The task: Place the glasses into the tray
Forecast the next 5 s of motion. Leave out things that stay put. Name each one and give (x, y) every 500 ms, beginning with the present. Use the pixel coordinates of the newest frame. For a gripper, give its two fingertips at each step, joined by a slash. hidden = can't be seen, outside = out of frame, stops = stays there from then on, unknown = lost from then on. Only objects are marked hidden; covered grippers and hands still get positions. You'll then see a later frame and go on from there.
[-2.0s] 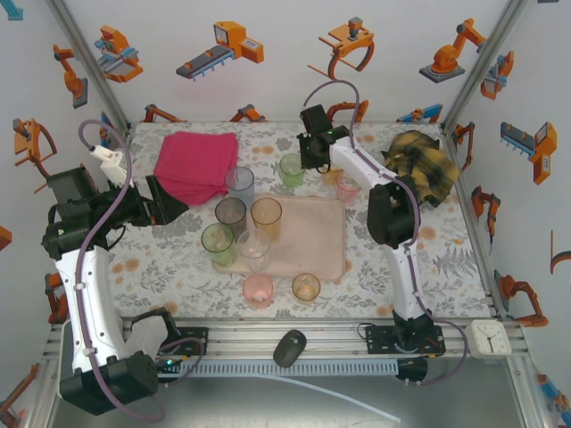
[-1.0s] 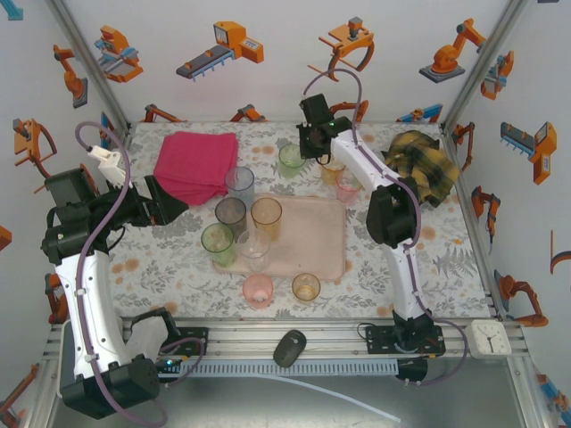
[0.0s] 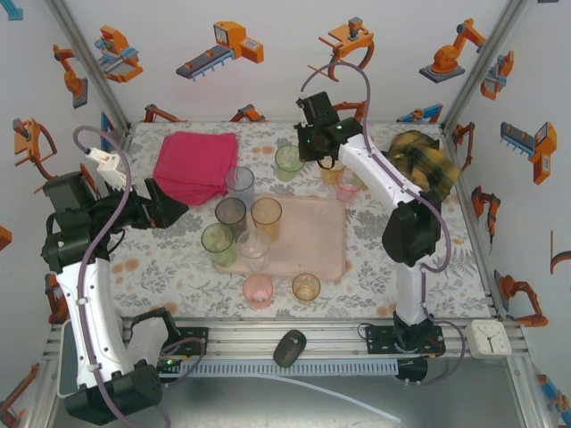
small green glass: (289, 163) (280, 173) (282, 175) (282, 182) (282, 189) (279, 193) stops
robot's right gripper: (304, 144)/(304, 144) (293, 153)/(294, 153) (295, 155)/(295, 155) (295, 163)/(296, 162) (293, 170)/(294, 170) (289, 175)/(291, 175) (288, 174)/(289, 173) (288, 176)/(290, 175) (286, 176)/(290, 175) (283, 174)/(290, 172) (282, 166)/(291, 164)

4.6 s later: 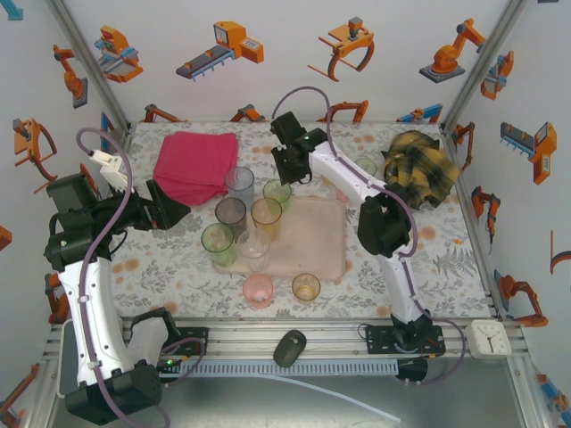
robot's left gripper: (156, 191)/(182, 192) (156, 191)/(182, 192) (156, 193)/(183, 194) (151, 193)/(180, 195) (150, 199)/(181, 204) (153, 204)/(183, 210) (154, 204)/(184, 210) (155, 206)/(185, 213) stops
robot's right gripper: (281, 170)/(289, 169) (284, 164)/(293, 162) (315, 155)/(326, 153) (350, 203)/(362, 202) (371, 229)/(385, 230) (362, 219)/(381, 221) (364, 188)/(379, 191) (358, 166)/(371, 169) (361, 167)/(374, 170) (362, 171)/(371, 173) (363, 173)/(371, 174)

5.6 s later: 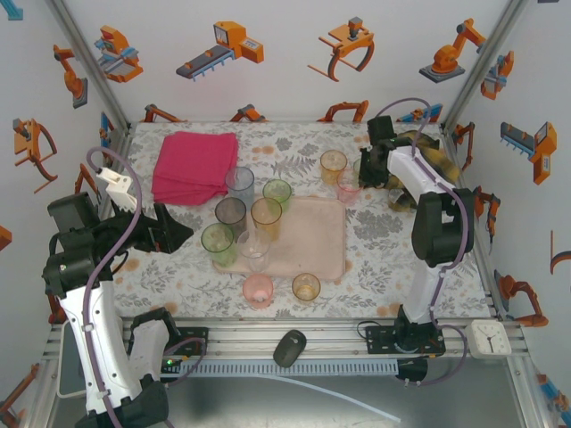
clear pink glass: (349, 185) (350, 186) (351, 186) (354, 193) (358, 199) (360, 207) (351, 210) (333, 203) (318, 201) (310, 200) (310, 200)
robot's right gripper: (365, 173)/(370, 174) (364, 176)/(369, 177) (368, 177)/(368, 177) (369, 172)/(369, 172) (374, 182)/(374, 182) (377, 200)/(377, 200) (369, 203)/(369, 203) (346, 187)/(346, 187) (327, 186)/(327, 186) (323, 186)/(324, 186) (321, 186)/(326, 186)

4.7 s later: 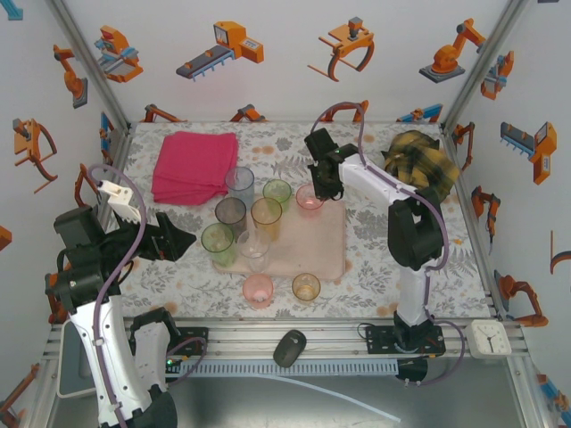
robot's right gripper: (323, 186)/(324, 186) (321, 186)/(327, 185) (320, 181)/(330, 180) (338, 190)/(350, 189) (322, 220)/(332, 216) (289, 244)/(299, 238) (264, 261)/(275, 254) (262, 265)/(272, 259) (261, 267)/(271, 262) stops

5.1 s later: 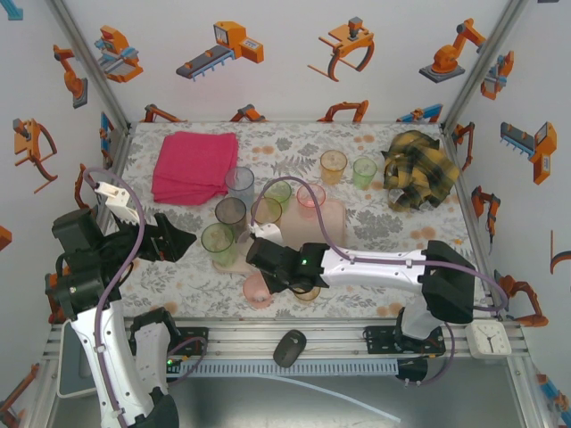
frosted salmon glass: (258, 291) (261, 291) (264, 291) (276, 276) (301, 248) (310, 230) (306, 226) (304, 228) stops
robot's right gripper: (264, 269)/(273, 265) (268, 268)/(270, 267) (270, 268)/(270, 268) (283, 256)/(283, 256) (318, 221)/(318, 221) (324, 206)/(324, 206) (319, 206)/(319, 206) (315, 208)/(315, 208) (315, 211)/(315, 211) (312, 212)/(314, 211) (311, 215)/(316, 213)

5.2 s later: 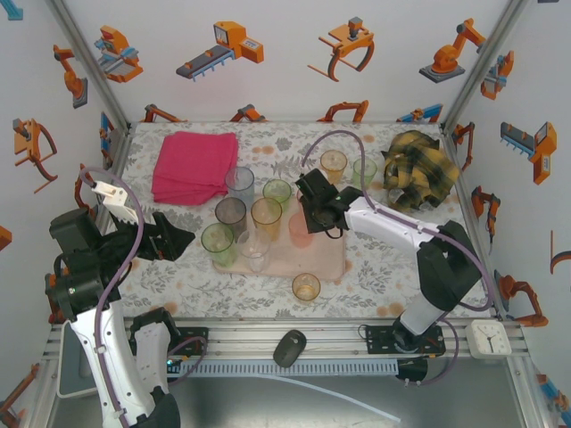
robot's right gripper: (310, 214)/(318, 213) (308, 209)/(320, 207) (336, 172)/(353, 172) (368, 161)/(382, 164) (383, 154)/(393, 158) (381, 152)/(391, 156) (379, 156)/(388, 159) (382, 159)/(387, 160) (384, 161)/(385, 161) stops

